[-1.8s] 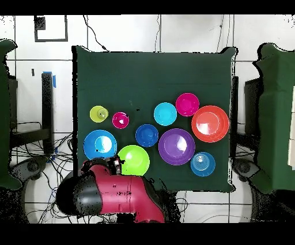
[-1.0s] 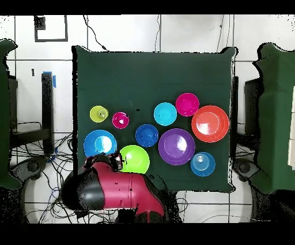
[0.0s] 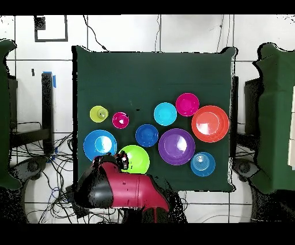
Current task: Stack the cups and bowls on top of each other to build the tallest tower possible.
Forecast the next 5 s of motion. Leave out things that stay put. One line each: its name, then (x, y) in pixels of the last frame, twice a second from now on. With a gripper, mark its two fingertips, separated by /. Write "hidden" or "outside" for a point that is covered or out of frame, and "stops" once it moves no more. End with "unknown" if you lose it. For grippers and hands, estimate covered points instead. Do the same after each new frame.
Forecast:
gripper: (113, 153)/(123, 152) (114, 154)/(124, 153) (115, 155)/(125, 154) (115, 156)/(125, 155) (116, 158)/(126, 158) (115, 157)/(125, 157) (115, 154)/(125, 154) (116, 156)/(125, 156) (117, 157)/(126, 157) (116, 158)/(125, 158) (112, 160)/(121, 159)

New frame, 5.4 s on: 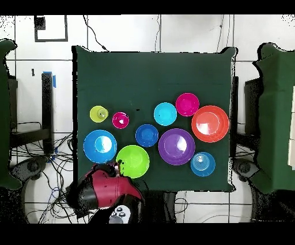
gripper: (110, 162)/(119, 161) (106, 165)/(115, 164) (106, 166)/(115, 166) (110, 166)/(118, 165) (110, 161)/(119, 161) (109, 163)/(117, 162) (111, 164)/(119, 163) stops

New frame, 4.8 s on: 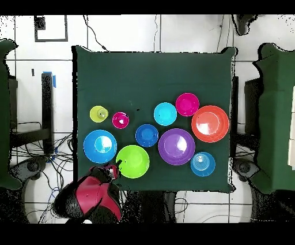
gripper: (111, 161)/(119, 161) (112, 161)/(120, 160) (113, 159)/(121, 158) (114, 160)/(122, 159) (114, 160)/(122, 159) (114, 160)/(122, 159) (114, 160)/(122, 159) (115, 161)/(122, 160) (115, 162)/(123, 161) (110, 163)/(117, 162) (98, 165)/(105, 164)

